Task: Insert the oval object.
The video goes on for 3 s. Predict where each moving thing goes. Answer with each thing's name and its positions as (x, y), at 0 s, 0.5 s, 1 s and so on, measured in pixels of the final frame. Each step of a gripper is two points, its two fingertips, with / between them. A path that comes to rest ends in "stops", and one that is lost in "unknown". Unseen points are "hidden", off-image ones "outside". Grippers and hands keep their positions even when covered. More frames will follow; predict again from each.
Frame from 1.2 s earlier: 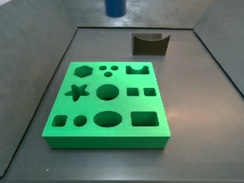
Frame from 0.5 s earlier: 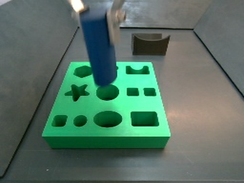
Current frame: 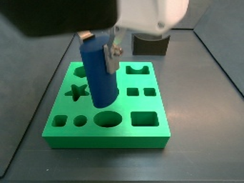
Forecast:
blue oval peg: (100, 72) (104, 78) (103, 80) (108, 92) (113, 101) (108, 102) (97, 101)
green shape-sorting board: (108, 101) (108, 101) (108, 101) (108, 101) (108, 101) (106, 100) (102, 98)
gripper: (111, 69)/(94, 62) (113, 77)/(100, 67) (107, 89)/(103, 75) (112, 105)/(114, 89) (114, 109)/(116, 92) (110, 109)/(114, 92) (96, 108)/(100, 93)

